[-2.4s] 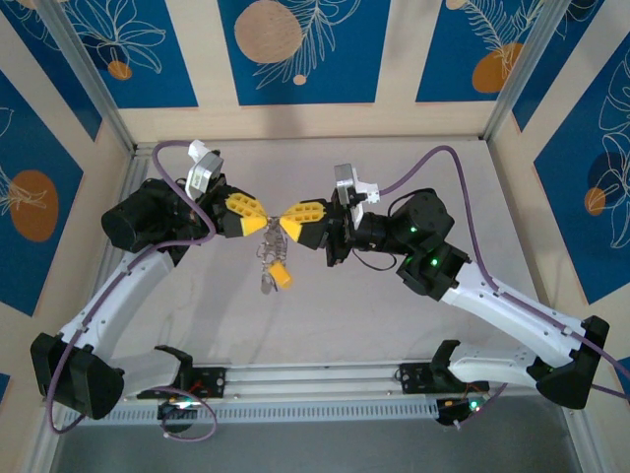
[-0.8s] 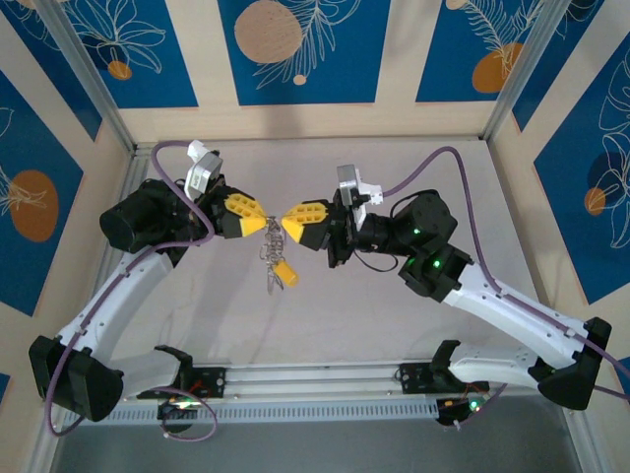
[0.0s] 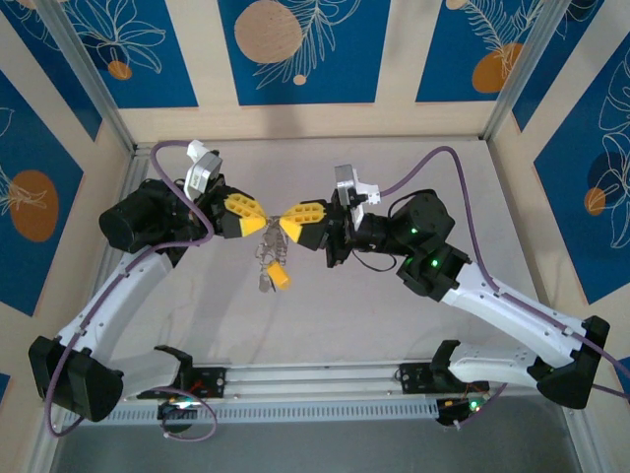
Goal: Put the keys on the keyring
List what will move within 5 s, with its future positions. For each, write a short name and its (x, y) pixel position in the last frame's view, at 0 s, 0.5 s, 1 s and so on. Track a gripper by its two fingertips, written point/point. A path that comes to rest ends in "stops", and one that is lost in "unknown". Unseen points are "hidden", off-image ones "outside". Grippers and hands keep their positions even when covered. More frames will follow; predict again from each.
robot's right gripper: (282, 220)/(282, 219) (283, 219)/(283, 219) (283, 218)/(283, 218) (283, 219)/(283, 218) (282, 220)/(282, 220) (280, 221)/(280, 221) (279, 223)/(279, 223) (278, 225)/(278, 224) (273, 223)/(273, 222) (271, 232)/(271, 232) (268, 236)/(269, 236)

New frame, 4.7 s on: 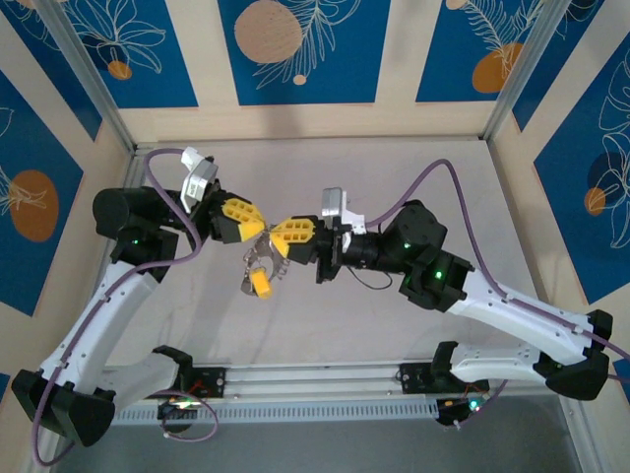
metal keyring with yellow handle: (263, 263) (259, 253) (259, 250) (260, 247) (258, 248) (255, 251) (265, 252) (268, 251) (265, 251) (272, 249) (280, 247)
robot's left gripper: (263, 224)/(263, 225) (265, 216)/(265, 216) (263, 209)/(263, 209) (260, 212)/(260, 212) (260, 215)/(260, 215) (259, 216)/(259, 216) (259, 216)/(259, 216) (259, 214)/(259, 214) (259, 215)/(259, 215) (261, 212)/(261, 213) (256, 204)/(258, 217)
robot's right gripper: (271, 236)/(271, 236) (268, 233)/(269, 233) (267, 247)/(273, 233) (295, 217)/(302, 197) (270, 224)/(274, 206) (269, 226)/(272, 208) (271, 228)/(274, 207) (275, 228)/(277, 207) (266, 227)/(267, 214) (267, 218)/(267, 218) (267, 202)/(267, 201)

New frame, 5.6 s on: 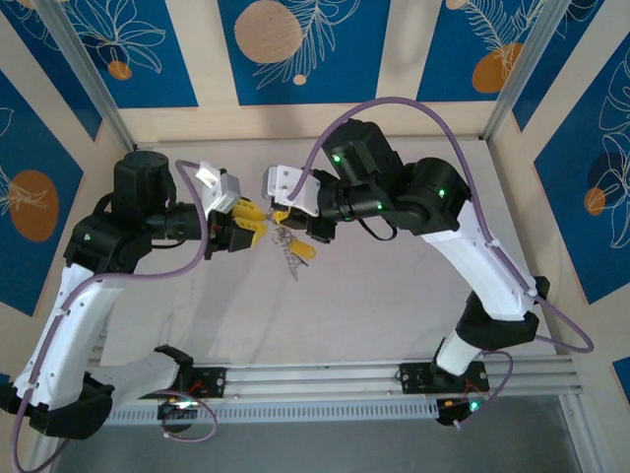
metal keyring with yellow handle: (290, 245) (278, 251) (284, 253) (288, 255) (289, 258) (283, 255) (289, 249) (288, 250) (284, 257) (287, 253) (286, 251)
robot's left gripper: (265, 218)/(267, 229) (271, 218)/(272, 226) (274, 224)/(274, 224) (275, 226)/(275, 226) (280, 223)/(280, 223) (280, 219)/(280, 219) (281, 215)/(281, 215) (279, 216)/(279, 216) (278, 219)/(278, 219) (278, 218)/(278, 218) (277, 209)/(278, 222)
robot's right gripper: (277, 215)/(277, 215) (276, 223)/(276, 223) (278, 224)/(278, 224) (280, 232)/(280, 226) (283, 234)/(284, 226) (284, 239)/(285, 230) (289, 243)/(290, 229) (305, 221)/(307, 206) (287, 227)/(288, 213) (282, 227)/(282, 219) (283, 219)/(283, 218)

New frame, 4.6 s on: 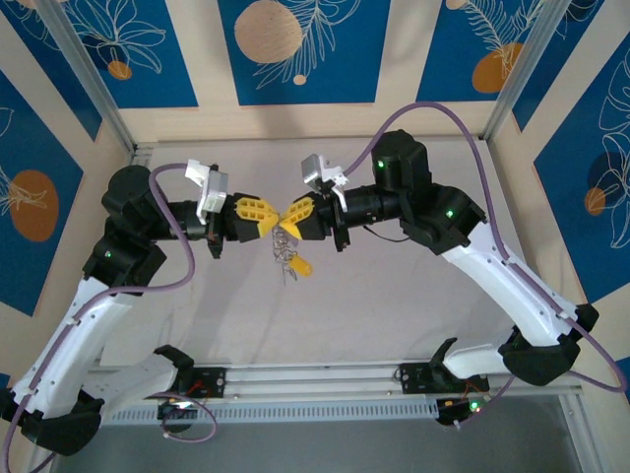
metal keyring with yellow handle: (288, 252) (286, 250) (284, 248) (280, 249) (282, 250) (282, 252) (285, 254) (289, 236) (295, 235) (292, 238) (287, 239)
small silver key: (290, 238) hidden hidden hidden hidden (282, 239) (285, 239) (290, 223) (293, 216) (292, 216) (288, 218)
robot's left gripper: (278, 217)/(278, 217) (272, 209)/(274, 224) (270, 215)/(273, 228) (270, 218)/(272, 226) (273, 226)/(273, 226) (277, 224)/(277, 224) (280, 217)/(280, 217) (282, 210)/(282, 211) (278, 203)/(278, 203) stops
robot's right gripper: (282, 224)/(282, 224) (283, 213)/(283, 213) (276, 220)/(276, 220) (276, 224)/(277, 223) (279, 227)/(279, 227) (280, 231)/(280, 226) (282, 232)/(282, 219) (287, 229)/(288, 218) (294, 216)/(294, 215) (283, 217)/(284, 211) (308, 228)/(312, 201)

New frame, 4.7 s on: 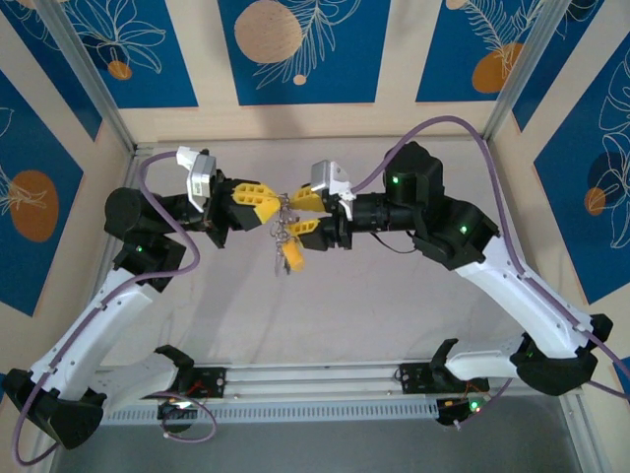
metal keyring with yellow handle: (287, 237) (286, 239) (277, 243) (279, 236) (284, 226) (282, 230) (276, 245) (275, 252) (278, 254) (278, 256) (281, 243)
small silver key: (290, 216) (286, 219) (282, 223) (282, 217) (284, 209) hidden hidden hidden hidden (281, 241) (289, 226)
robot's left gripper: (277, 200)/(277, 200) (277, 207)/(277, 207) (275, 210)/(275, 210) (276, 209)/(276, 209) (279, 203)/(278, 207) (264, 208)/(267, 225) (267, 209)/(269, 226) (270, 214)/(271, 228) (273, 225)/(273, 226) (279, 224)/(279, 224) (283, 212)/(282, 212)
robot's right gripper: (286, 228)/(288, 206) (306, 220)/(311, 193) (285, 218)/(285, 201) (280, 218)/(280, 211) (284, 209)/(284, 209) (274, 197)/(274, 197) (280, 226)/(280, 226) (277, 231)/(277, 231) (278, 230)/(278, 230) (282, 235)/(283, 228) (287, 239)/(288, 228)

